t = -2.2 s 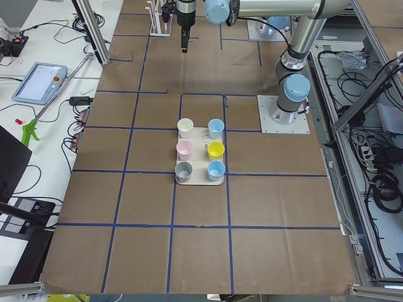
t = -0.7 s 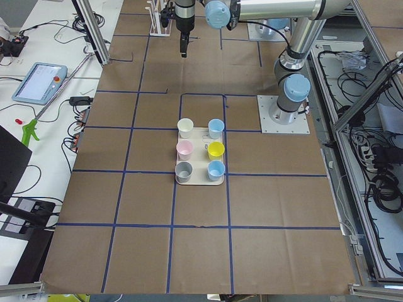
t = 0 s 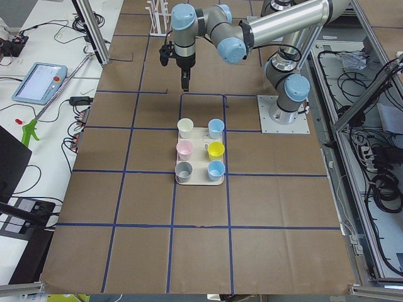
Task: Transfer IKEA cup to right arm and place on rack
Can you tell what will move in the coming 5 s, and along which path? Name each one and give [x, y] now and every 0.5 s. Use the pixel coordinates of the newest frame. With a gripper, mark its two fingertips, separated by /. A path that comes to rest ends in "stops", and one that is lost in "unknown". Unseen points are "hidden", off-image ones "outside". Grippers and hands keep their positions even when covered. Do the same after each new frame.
cream plastic cup: [185, 128] [185, 128] [185, 128] [185, 128] [185, 128] [185, 127] [183, 122] [171, 93] [163, 67] [168, 47] [172, 28]
robot's left gripper: [188, 96]/[189, 80] [190, 111]/[191, 96] [191, 122]/[191, 108] [189, 129]/[189, 114] [188, 128]/[188, 116] [187, 123]/[187, 122] [184, 116]/[184, 116] [172, 89]/[172, 88] [163, 53]/[163, 53] [165, 20]/[165, 19] [179, 20]/[179, 20]
robot's right gripper: outside outside outside [179, 3]/[180, 0] [179, 1]/[181, 5] outside/[185, 7] outside/[189, 6] outside/[189, 5] outside/[190, 5] outside/[190, 7] outside/[190, 10]

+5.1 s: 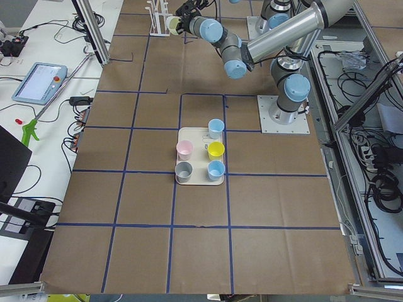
cream plastic cup: [173, 25] [178, 23] [179, 21] [179, 20] stops
robot's left gripper: [181, 21]/[181, 20] [188, 18]/[189, 18] [186, 17]/[186, 17] [187, 16]/[188, 16] [188, 16]/[188, 16] [188, 16]/[188, 15] [188, 16]/[188, 15] [188, 15]/[188, 15] [186, 16]/[187, 15] [180, 21]/[188, 13] [176, 27]/[188, 14]
robot's right gripper: outside/[190, 10] outside/[193, 15] [185, 3]/[193, 18] [179, 6]/[188, 21] [177, 7]/[185, 22] [176, 8]/[184, 23] [175, 12]/[183, 26] [175, 13]/[183, 26] [175, 14]/[181, 25] [175, 14]/[181, 24] [168, 10]/[174, 20]

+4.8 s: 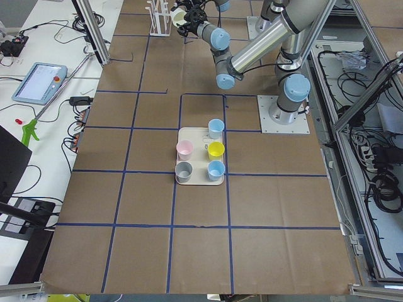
cream plastic cup: [179, 17] hidden hidden hidden hidden [145, 1] [147, 3] [149, 12] stops
robot's left gripper: [178, 24]/[190, 12] [174, 32]/[185, 18] [159, 45]/[166, 29] [151, 57]/[152, 41] [166, 59]/[166, 45] [185, 54]/[186, 41] [207, 69]/[207, 55] [223, 101]/[222, 86] [224, 114]/[224, 100] [218, 126]/[218, 112] [217, 129]/[217, 115]
robot's right gripper: [173, 12]/[179, 23] [161, 2]/[166, 12] outside outside outside outside [144, 3]/outside [145, 4]/outside [144, 1]/outside outside outside

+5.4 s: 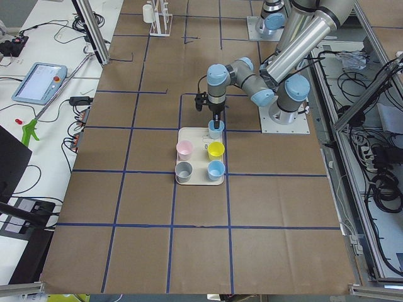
light blue plastic cup: [216, 129] [213, 131] [201, 122] [180, 103] [173, 71] [167, 39] [167, 26] [172, 26] [175, 26] stops
robot's left gripper: [217, 128]/[217, 117] [215, 125]/[215, 124] [205, 120]/[205, 120] [182, 96]/[182, 96] [169, 61]/[169, 61] [167, 27]/[168, 27] [171, 18]/[172, 18] [179, 22]/[179, 21] [182, 25]/[183, 25] [183, 24]/[184, 24] [186, 24]/[187, 24]
robot's right gripper: outside outside outside outside/[177, 4] outside/[180, 4] outside/[181, 6] outside/[181, 10] outside/[183, 13] [175, 3]/[185, 18] [178, 7]/[188, 22] [178, 8]/[189, 23]

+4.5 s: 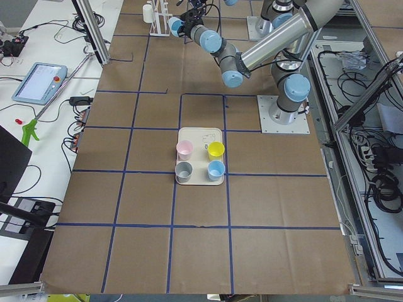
robot's left gripper: [183, 24]/[183, 24] [186, 24]/[186, 24] [186, 24]/[187, 24] [186, 24]/[187, 24] [186, 24]/[187, 24] [186, 24]/[187, 24] [186, 24]/[187, 24] [186, 24]/[187, 23] [183, 25]/[190, 20] [178, 31]/[191, 20] [169, 42]/[181, 28]
robot's right gripper: [178, 7]/[188, 21] [178, 8]/[189, 23] [177, 11]/[187, 25] [178, 16]/[188, 29] [176, 19]/[186, 32] [172, 20]/[183, 33] [172, 21]/[182, 34] [173, 24]/[181, 33] [173, 24]/[181, 34] [173, 24]/[181, 34] [167, 18]/[174, 27]

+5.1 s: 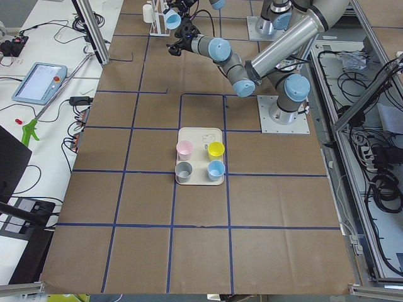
light blue plastic cup: [172, 19] hidden hidden hidden hidden hidden hidden hidden hidden [151, 2] [151, 2]
robot's left gripper: [168, 45]/[179, 30] [155, 54]/[160, 37] [161, 58]/[161, 42] [183, 56]/[182, 43] [188, 56]/[188, 43] stops
robot's right gripper: [165, 15]/[172, 25] [156, 2]/[162, 10] outside outside outside outside outside outside outside outside outside

